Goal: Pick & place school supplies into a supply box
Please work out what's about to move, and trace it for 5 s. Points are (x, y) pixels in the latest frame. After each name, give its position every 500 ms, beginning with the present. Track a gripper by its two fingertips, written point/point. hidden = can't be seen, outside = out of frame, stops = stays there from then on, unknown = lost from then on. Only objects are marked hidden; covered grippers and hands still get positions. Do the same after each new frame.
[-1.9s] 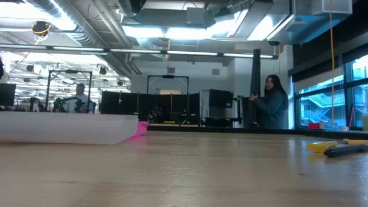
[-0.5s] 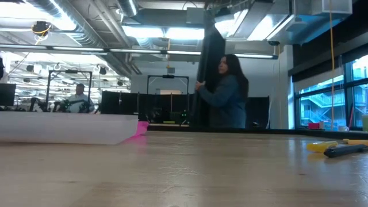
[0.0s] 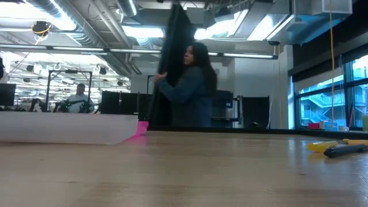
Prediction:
blue pen: hidden (141, 32) (79, 88) (78, 113) hidden hidden hidden hidden hidden hidden hidden
yellow pen: (323, 146) (323, 146) (323, 146) (323, 146) (323, 146) (323, 146) (316, 140) (280, 107) (245, 74) (225, 45) (210, 16)
robot's left gripper: outside (144, 47)/(144, 47) (68, 103)/(67, 103) (48, 130)/(47, 130) (51, 128)/(48, 128) (72, 114)/(70, 112) (88, 103)/(86, 101) (97, 94)/(95, 91) (145, 38)/(146, 33) outside outside
robot's right gripper: outside (206, 4)/(205, 18) (228, 43)/(228, 53) (252, 78)/(249, 85) (306, 110)/(284, 111) (326, 133)/(297, 132) (336, 161)/(312, 156) (322, 156)/(316, 155) (245, 85)/(242, 85) outside outside

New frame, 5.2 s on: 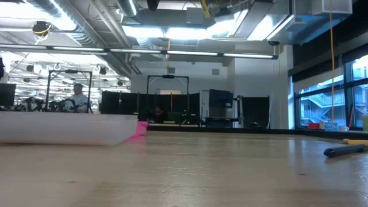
yellow pen: (204, 5) (201, 1) (198, 3) (151, 36) (106, 72) (71, 105) (70, 112) hidden hidden hidden hidden
black pen: (347, 151) (347, 151) (347, 151) (347, 151) (347, 151) (347, 151) (347, 151) (347, 151) (326, 148) (268, 106) hidden
robot's left gripper: outside outside outside outside (124, 71)/(125, 67) (91, 113)/(91, 111) (87, 121)/(86, 120) (89, 122)/(88, 119) (95, 104)/(94, 100) (132, 63)/(132, 54) (148, 9)/outside
robot's right gripper: outside outside outside (218, 22)/(215, 30) (276, 54)/(260, 62) (341, 113)/(316, 114) outside/(339, 140) outside/(345, 154) (362, 157)/(353, 156) (317, 127)/(310, 126) (222, 42)/(221, 43)

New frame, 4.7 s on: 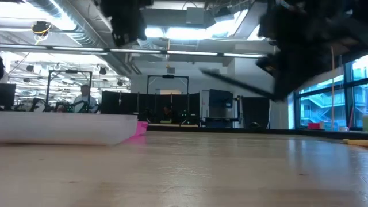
black pen: (241, 85) hidden hidden hidden hidden (151, 15) (79, 72) hidden hidden hidden hidden
robot's left gripper: (144, 41)/(144, 31) outside outside outside outside (164, 13)/(163, 11) (85, 86)/(85, 86) (64, 124)/(63, 124) (63, 127)/(60, 126) (66, 121)/(63, 120) (69, 115)/(66, 113)
robot's right gripper: (276, 100)/(272, 101) outside outside outside outside (241, 48)/(243, 60) (262, 64)/(269, 74) (292, 77)/(300, 82) (356, 110)/(364, 109) outside outside

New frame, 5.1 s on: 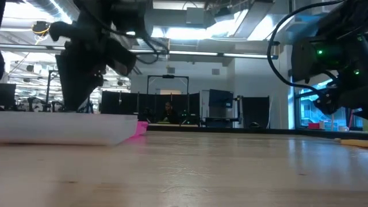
yellow-handled scissors: (358, 143) (322, 127) (270, 79) (217, 31) (206, 21) (206, 19) (206, 19) (206, 21) (206, 22) (205, 23) (171, 30)
robot's left gripper: (71, 111)/(69, 108) (105, 83)/(105, 78) (158, 37)/(161, 31) outside outside (194, 7)/outside (202, 15)/(209, 4) (203, 9)/(206, 5) (205, 7)/(206, 6) (205, 8)/(206, 6) (183, 11)/(184, 10)
robot's right gripper: outside (331, 133)/(333, 134) (234, 70)/(236, 73) (206, 31)/(208, 35) (204, 26)/(206, 29) (204, 27)/(206, 30) (204, 26)/(206, 29) (204, 27)/(206, 30) (204, 26)/(207, 31) (202, 24)/(207, 34) (213, 20)/(216, 30)

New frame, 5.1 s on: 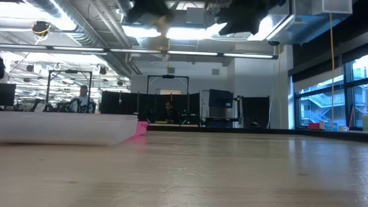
yellow-handled scissors: (162, 32) (126, 56) (90, 80) (55, 103) hidden hidden hidden hidden hidden hidden hidden
robot's left gripper: (173, 19)/(174, 17) (105, 55)/(106, 54) (78, 100)/(77, 100) (81, 110)/(80, 110) (76, 110)/(74, 110) (78, 103)/(71, 105) (89, 75)/(85, 77) (118, 63)/(119, 61) (110, 64)/(112, 65) (115, 77)/(115, 77) (114, 73)/(114, 73)
robot's right gripper: (216, 23)/(219, 33) (221, 42)/(226, 50) (221, 43)/(225, 51) (221, 43)/(226, 51) (222, 45)/(227, 52) (223, 45)/(228, 53) (223, 40)/(226, 51) (194, 28)/(196, 43) (172, 64)/(176, 76) (148, 60)/(149, 64) (95, 82)/(98, 85)

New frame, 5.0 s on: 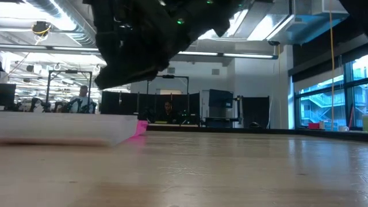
blue pen: hidden hidden hidden hidden hidden (101, 117) (120, 118) (119, 118) (120, 117) (121, 117) hidden
yellow pen: hidden hidden hidden hidden hidden (83, 116) (101, 117) (101, 116) (102, 114) (102, 114) hidden
black pen: hidden hidden hidden hidden hidden (95, 120) (116, 120) (116, 119) (117, 119) (118, 119) hidden
yellow-handled scissors: hidden hidden hidden hidden hidden (69, 117) (91, 118) (87, 118) (88, 117) (89, 118) (91, 120)
clear plastic supply box: (63, 128) (63, 128) (63, 128) (63, 128) (70, 126) (76, 119) (92, 121) (94, 121) (96, 120) (96, 121) (96, 124)
pink box lid: (101, 127) (101, 127) (101, 127) (101, 127) (108, 125) (92, 101) (99, 102) (94, 98) (93, 90) (94, 76) (95, 70)
robot's left gripper: (114, 73)/(114, 73) (112, 73)/(112, 73) (114, 73)/(114, 73) (114, 73)/(114, 73) (114, 73)/(114, 73) (117, 71)/(117, 71) (84, 101)/(84, 101) (88, 111)/(88, 111) (87, 92)/(87, 92) (93, 68)/(93, 68) (96, 50)/(96, 50)
robot's right gripper: (95, 82)/(98, 85) (100, 90)/(102, 95) (96, 101)/(99, 105) (96, 115)/(100, 115) (109, 125)/(110, 125) (142, 137)/(142, 137) (179, 134)/(179, 133) (189, 136)/(188, 136) (192, 137)/(192, 137) (191, 137)/(191, 137) (184, 133)/(184, 133)

